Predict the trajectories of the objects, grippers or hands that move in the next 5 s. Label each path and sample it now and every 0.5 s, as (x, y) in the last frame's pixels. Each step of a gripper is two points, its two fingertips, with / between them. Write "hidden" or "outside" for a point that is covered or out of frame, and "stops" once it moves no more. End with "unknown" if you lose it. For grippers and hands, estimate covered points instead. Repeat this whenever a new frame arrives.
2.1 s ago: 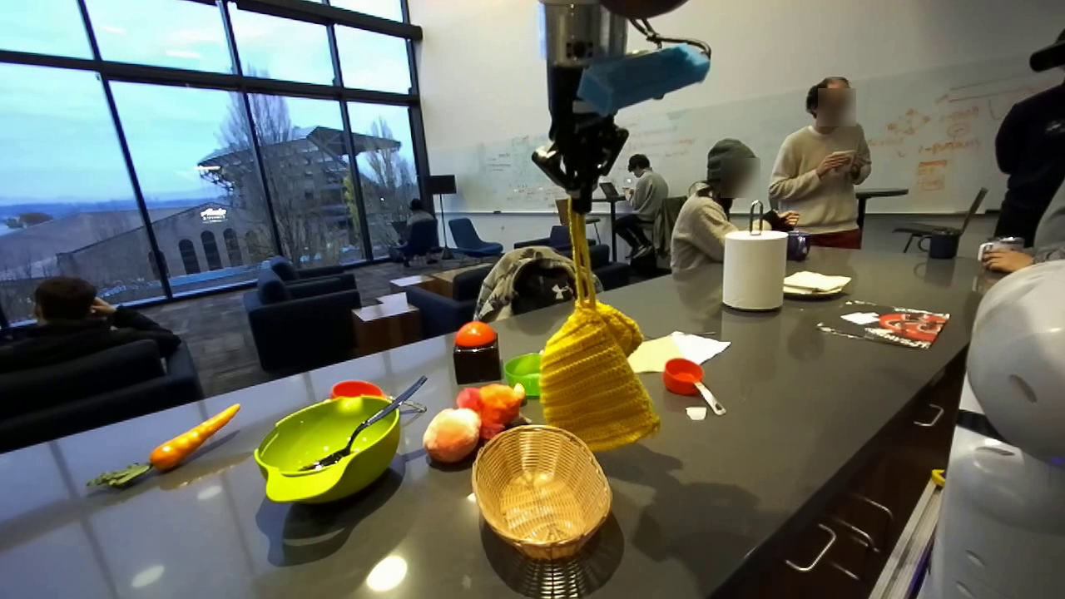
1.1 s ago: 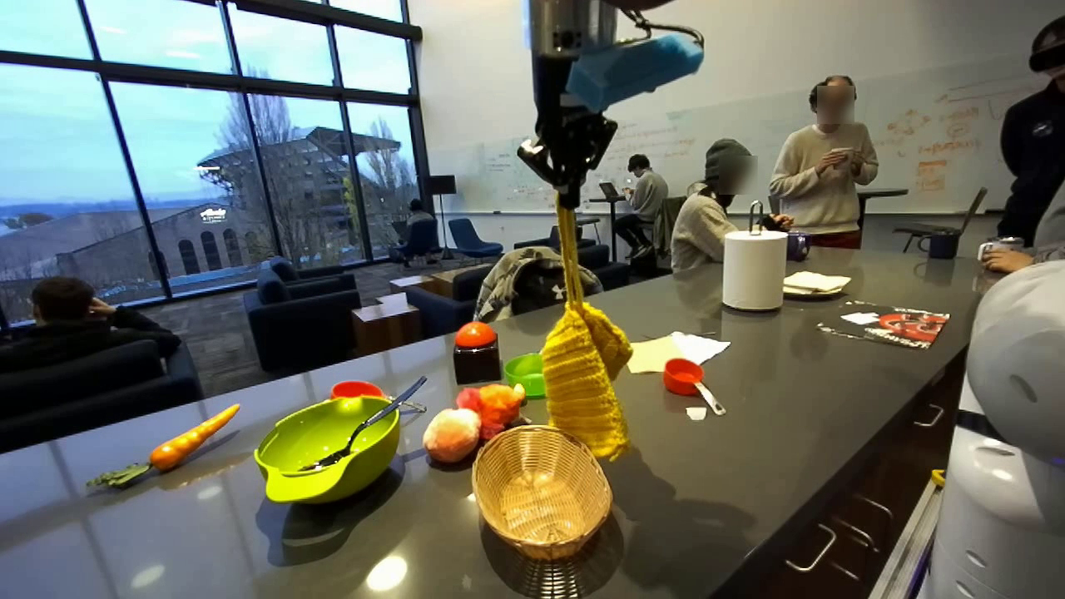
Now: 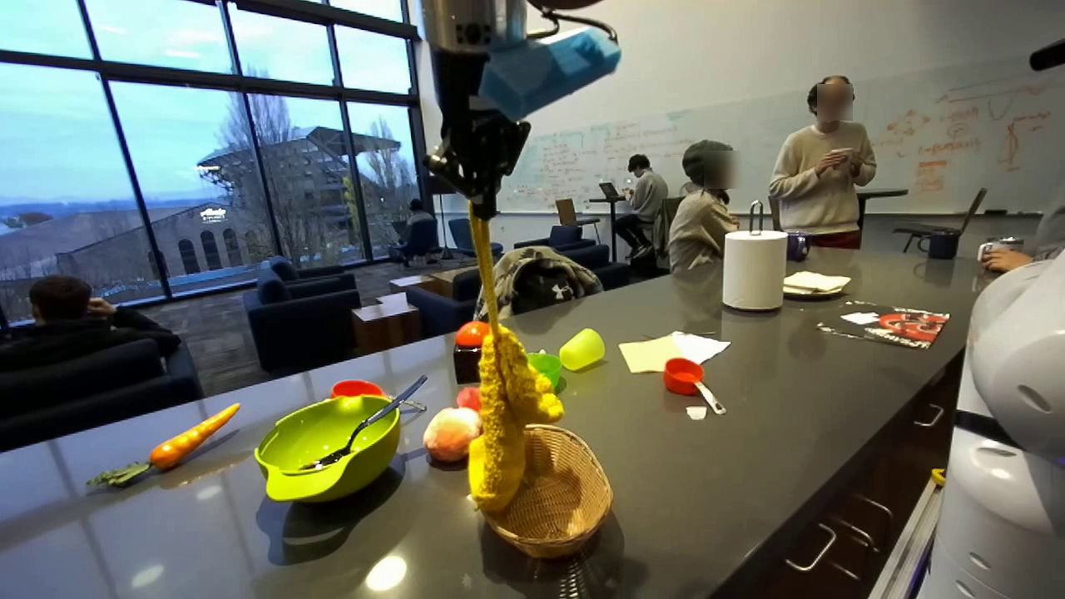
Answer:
yellow knitted cloth: (504, 413) (505, 429) (536, 468) (539, 474) (539, 476) (528, 482) stops
gripper: (486, 215)/(484, 217) (469, 235)/(467, 236) (492, 290)/(489, 292) (520, 327)/(513, 332) (520, 328)/(513, 333) (517, 294)/(490, 313) (524, 257)/(470, 293) (515, 244)/(467, 277) (504, 253)/(464, 283) (494, 274)/(462, 306) (486, 288)/(459, 320)

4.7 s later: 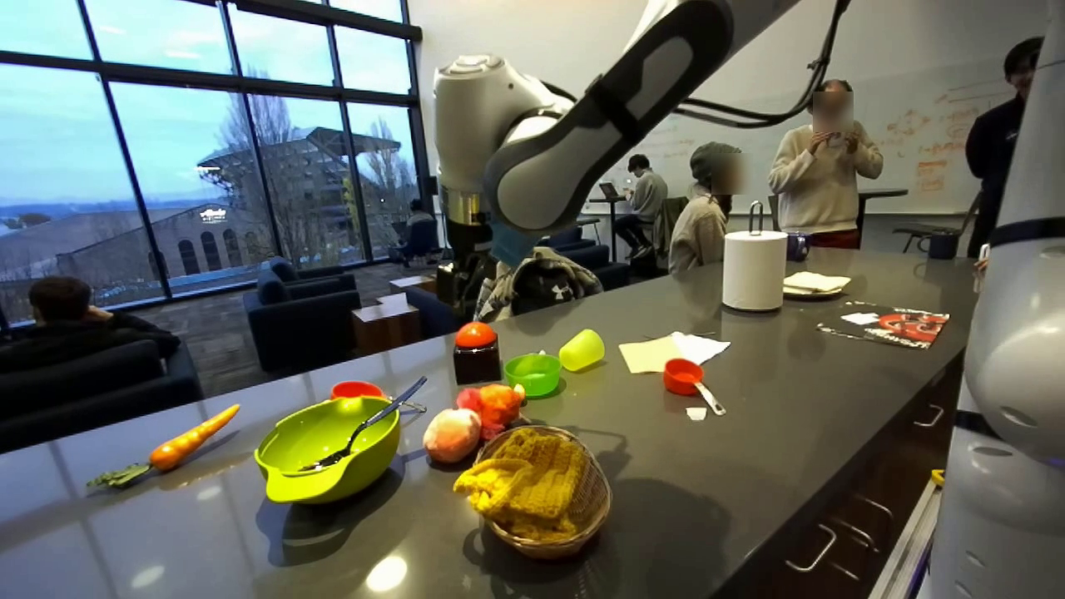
gripper: (488, 279)/(460, 311) (480, 298)/(455, 330) (478, 302)/(453, 335) (476, 335)/(452, 370) (480, 360)/(456, 395) (481, 379)/(455, 412) (468, 396)/(456, 412) (460, 408)/(460, 409) (458, 404)/(458, 405) (463, 392)/(463, 393) (464, 390)/(463, 391)

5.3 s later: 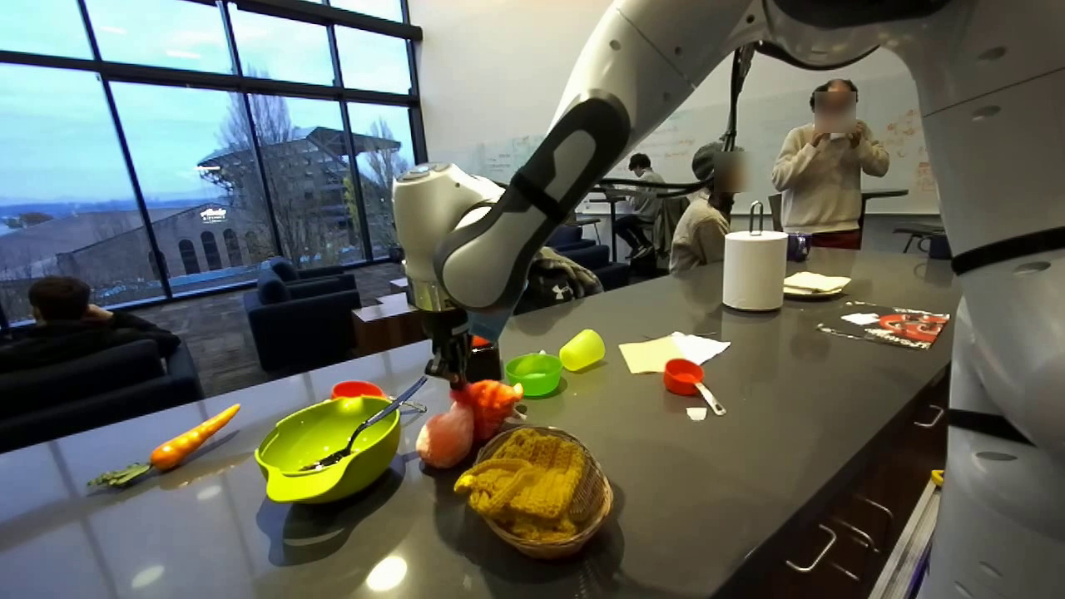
pink and orange plush doll: (468, 421) (471, 388) (481, 369) (487, 372) (491, 386) (495, 423) (496, 439) (515, 447) (519, 456) (514, 453) (510, 450)
gripper: (459, 385)/(458, 386) (462, 352)/(461, 353) (473, 334)/(473, 335) (490, 329)/(489, 330) (482, 344)/(482, 345) (484, 384)/(483, 386) (483, 397)/(482, 398) (505, 407)/(504, 408) (503, 426)/(502, 427) (497, 443)/(496, 444) (493, 442)/(491, 443)

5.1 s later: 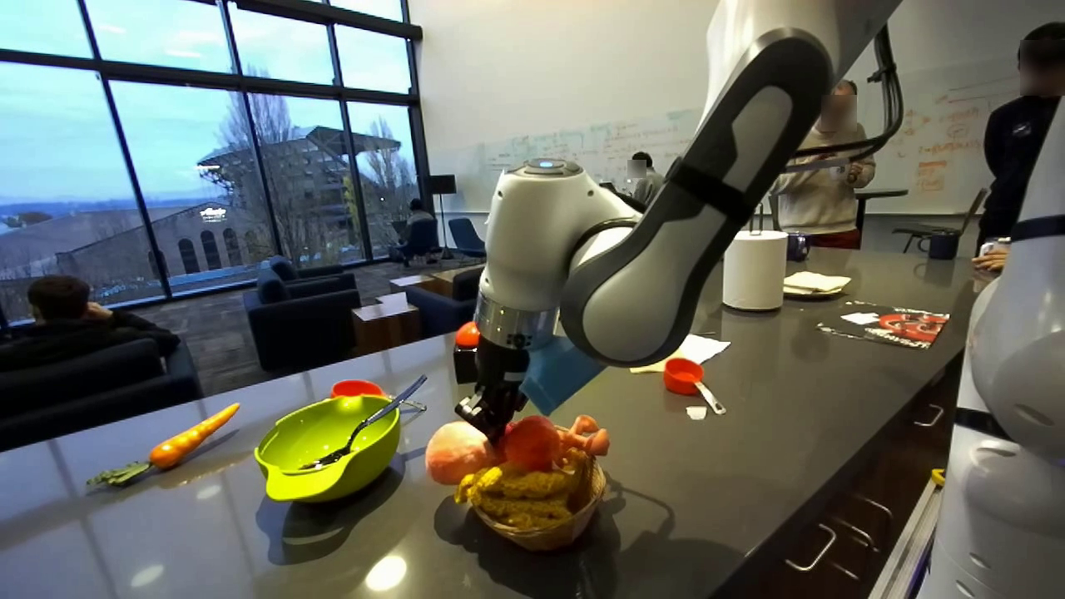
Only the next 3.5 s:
gripper: (494, 440)/(490, 443) (503, 427)/(477, 446) (517, 409)/(472, 444) (521, 390)/(478, 425) (553, 360)/(513, 392) (563, 345)/(523, 373) stops

